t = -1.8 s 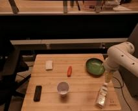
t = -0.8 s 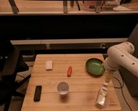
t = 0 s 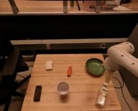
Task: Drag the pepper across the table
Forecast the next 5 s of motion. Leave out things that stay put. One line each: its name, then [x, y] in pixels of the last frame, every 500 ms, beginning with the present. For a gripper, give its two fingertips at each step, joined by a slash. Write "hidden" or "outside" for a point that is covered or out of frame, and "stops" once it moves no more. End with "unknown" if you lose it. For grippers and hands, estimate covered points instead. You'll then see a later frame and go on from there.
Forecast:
robot's right gripper: [107, 80]/[103, 64] [99, 76]/[94, 61] [94, 74]/[88, 60] [92, 72]/[85, 58] [90, 70]/[81, 57] [88, 69]/[79, 57] [86, 68]/[77, 57] [85, 67]/[75, 57] [84, 66]/[73, 58] [84, 66]/[72, 59] [82, 67]/[70, 61]

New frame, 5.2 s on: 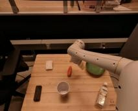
robot's right gripper: [82, 68]/[70, 61] [80, 69]/[68, 63] [79, 70]/[67, 65] [78, 70]/[66, 66] [78, 71]/[65, 67] [77, 71]/[65, 67] [77, 71]/[65, 67] [77, 71]/[65, 67] [77, 71]/[65, 68] [76, 71]/[65, 68] [74, 70]/[66, 68]

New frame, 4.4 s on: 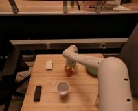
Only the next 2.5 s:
red pepper: [70, 71] [71, 72] [72, 73] [73, 73] [74, 73] [75, 73]
robot's right gripper: [77, 71]/[65, 68] [75, 70]/[66, 68] [73, 71]/[70, 70] [74, 71]/[73, 70] [75, 71]/[74, 71] [77, 71]/[76, 70]

